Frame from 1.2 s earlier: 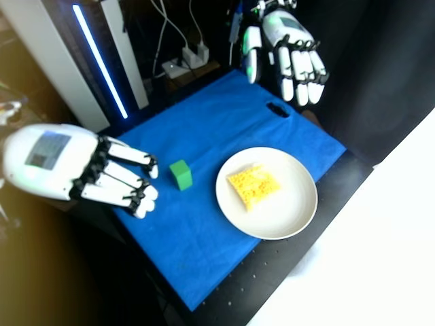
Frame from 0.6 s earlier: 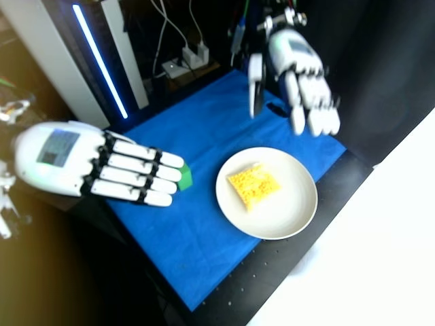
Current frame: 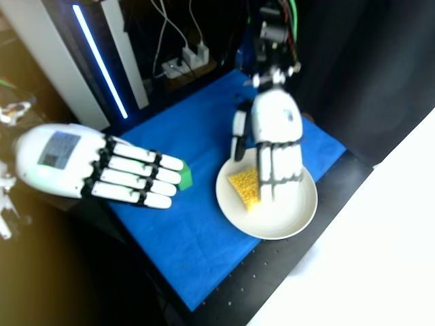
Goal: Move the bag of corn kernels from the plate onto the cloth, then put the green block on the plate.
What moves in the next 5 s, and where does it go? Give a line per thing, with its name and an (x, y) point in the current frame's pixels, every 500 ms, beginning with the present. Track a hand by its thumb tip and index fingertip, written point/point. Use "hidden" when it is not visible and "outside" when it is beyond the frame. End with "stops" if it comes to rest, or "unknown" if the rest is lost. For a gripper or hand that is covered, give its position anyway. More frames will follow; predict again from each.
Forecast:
bag of yellow corn kernels: (254, 186) (254, 177) (260, 145) (246, 102) (222, 111) (220, 124) stops
white round plate: (266, 193) (263, 185) stops
green block: (181, 175) (181, 175) (181, 175) (181, 175) (181, 175) hidden (178, 176) (193, 170) (213, 168) (230, 172) (246, 176)
left robot hand: (135, 149)/(181, 165) (134, 150)/(179, 166) (136, 149)/(180, 166) (137, 149)/(181, 165) (138, 154)/(184, 165) (150, 158)/(196, 166) (169, 164)/(197, 167) (186, 160)/(205, 159) (208, 155)/(232, 150) (228, 153)/(259, 149) (248, 151)/(286, 149)
right robot hand: (236, 159)/(266, 202) (245, 166)/(260, 200) (250, 138)/(268, 158) (236, 94)/(253, 110) (213, 94)/(236, 118) (225, 78)/(273, 101) (235, 77)/(284, 92) (237, 76)/(287, 90) (239, 77)/(288, 91) (242, 81)/(289, 92) (245, 85)/(290, 92)

